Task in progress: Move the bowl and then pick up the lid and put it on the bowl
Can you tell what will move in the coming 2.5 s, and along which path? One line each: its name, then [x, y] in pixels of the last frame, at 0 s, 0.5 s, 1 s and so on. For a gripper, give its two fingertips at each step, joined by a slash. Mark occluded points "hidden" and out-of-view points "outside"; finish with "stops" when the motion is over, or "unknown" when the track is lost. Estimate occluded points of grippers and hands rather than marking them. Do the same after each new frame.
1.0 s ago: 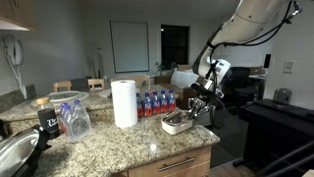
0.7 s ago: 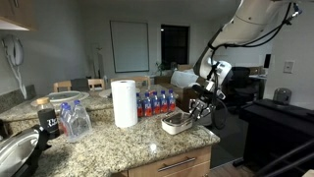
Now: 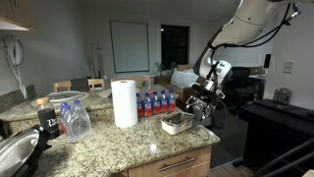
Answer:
gripper: [199, 121]/[187, 113] [200, 117]/[187, 109] [203, 110]/[189, 104] [199, 105]/[182, 103] [194, 100]/[177, 102] [191, 99]/[174, 101]

